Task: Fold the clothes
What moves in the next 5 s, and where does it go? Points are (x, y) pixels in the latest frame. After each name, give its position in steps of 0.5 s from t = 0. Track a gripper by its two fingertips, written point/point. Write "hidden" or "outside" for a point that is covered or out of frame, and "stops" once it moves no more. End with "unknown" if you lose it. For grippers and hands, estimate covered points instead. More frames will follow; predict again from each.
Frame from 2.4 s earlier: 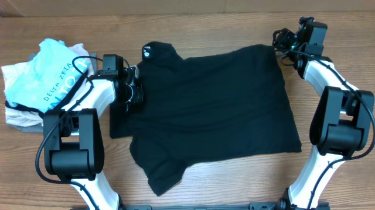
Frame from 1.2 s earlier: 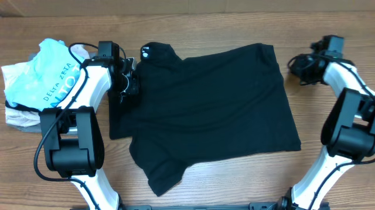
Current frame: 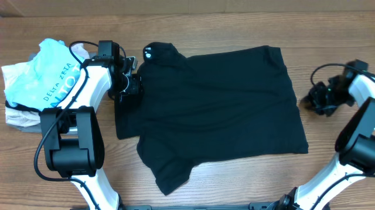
black t-shirt: (211, 110) (211, 110) (211, 110) (211, 110) (211, 110) (204, 110) (187, 109) (178, 108) (188, 106) (201, 103) (209, 101)
robot's left gripper: (132, 92)/(143, 91) (134, 87)/(142, 86) (131, 81)/(133, 80) (120, 66)/(131, 64) (146, 105)/(146, 104) (126, 108)/(126, 108) (106, 104)/(113, 101) (114, 85)/(124, 82) (124, 83)/(135, 80) (124, 84)/(135, 81) (124, 86)/(134, 84)
robot's right gripper: (301, 103)/(307, 109) (293, 118)/(299, 126) (310, 121)/(316, 128) (306, 92)/(310, 98) (274, 79)/(279, 83) (275, 80)/(280, 84) (261, 72)/(264, 74) (251, 73)/(252, 73) (283, 70)/(286, 72) (287, 52)/(295, 58) (286, 58)/(291, 62)

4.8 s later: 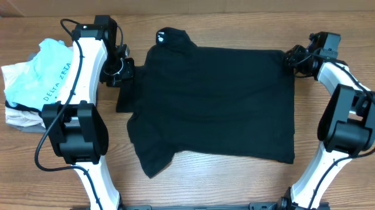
black t-shirt: (209, 101) (209, 101) (209, 101) (210, 101) (219, 100) (219, 100) (219, 100) (219, 100) (219, 100) (215, 101) (208, 102)
robot's left gripper: (124, 86)/(134, 84) (124, 86)/(134, 84) (123, 86)/(134, 84) (123, 87)/(134, 84) (123, 87)/(134, 85) (123, 80)/(135, 78) (115, 81)/(138, 77) (141, 132)/(158, 128) (133, 112)/(137, 111) (123, 108)/(142, 100) (122, 108)/(125, 107)
robot's right gripper: (285, 56)/(293, 61) (286, 57)/(287, 57) (295, 48)/(296, 49) (286, 69)/(287, 71) (301, 71)/(306, 75) (300, 66)/(306, 72) (293, 79)/(302, 88) (286, 95)/(296, 105) (273, 119)/(282, 128) stops

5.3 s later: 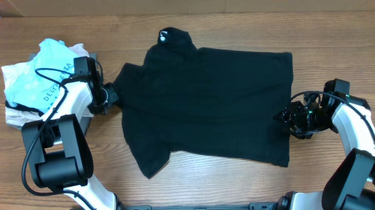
robot's left gripper: (106, 106)/(119, 99) (99, 104)/(116, 95) (97, 104)/(116, 94) (102, 108)/(122, 98) (102, 106)/(122, 96) (102, 106)/(122, 96) (102, 108)/(122, 99) (136, 124)/(157, 121) (144, 164)/(167, 160) (146, 172)/(168, 168) (151, 174)/(156, 173)
robot's right gripper: (273, 118)/(282, 128) (277, 132)/(287, 142) (270, 153)/(280, 165) (272, 153)/(280, 164) (275, 150)/(284, 164) (270, 160)/(276, 173) (276, 164)/(276, 164) (283, 149)/(283, 150) stops

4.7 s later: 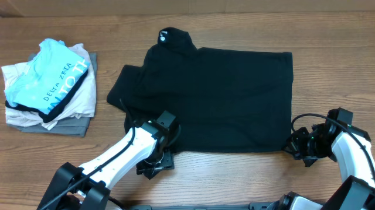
robot's left gripper: (147, 172)/(165, 168) (151, 176)/(151, 176) (140, 180)/(154, 178) (140, 181)/(140, 181) (134, 178)/(156, 172) (142, 182)/(152, 178) (136, 175)/(150, 170) (144, 170)/(152, 166) (136, 178)/(137, 177) (126, 160)/(132, 158) (151, 158)/(168, 156)

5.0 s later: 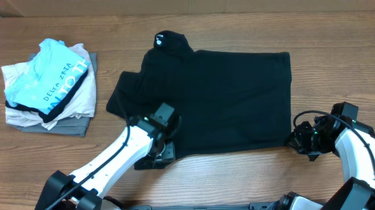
robot's left gripper: (151, 158)/(168, 156) (158, 164)/(158, 164) (143, 132)/(151, 132) (162, 140)/(169, 141) (176, 155)/(184, 159) (170, 158)/(176, 160) (166, 163)/(166, 163) (153, 152)/(153, 152) stops
robot's right gripper: (285, 142)/(286, 142) (286, 140)/(286, 141) (286, 125)/(286, 125) (286, 124)/(286, 124) (286, 124)/(286, 124) (286, 124)/(286, 124) (286, 124)/(286, 124) (288, 137)/(289, 138) (286, 138)/(292, 148) (273, 138)/(277, 144) (271, 141)/(275, 148)

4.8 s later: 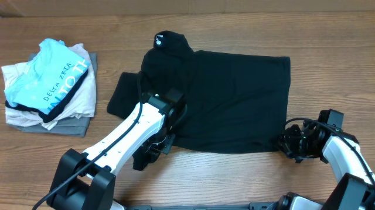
black t-shirt: (200, 101) (200, 101) (200, 101) (200, 100) (200, 98) (201, 94) stops
robot's left gripper: (152, 152)/(152, 152) (152, 152)/(152, 152) (152, 151)/(152, 152) (150, 155)/(150, 155) (154, 148)/(154, 148) (155, 125)/(155, 125) (157, 108)/(158, 109) (157, 104)/(160, 107) (140, 107)/(157, 117) (153, 133)/(158, 134) (144, 115)/(146, 116)
robot's right gripper: (272, 140)/(275, 145) (271, 141)/(275, 148) (274, 142)/(274, 143) (285, 139)/(285, 139) (290, 130)/(290, 130) (293, 118)/(293, 118) (293, 111)/(293, 111) (291, 104)/(294, 110) (287, 108)/(293, 120) stops

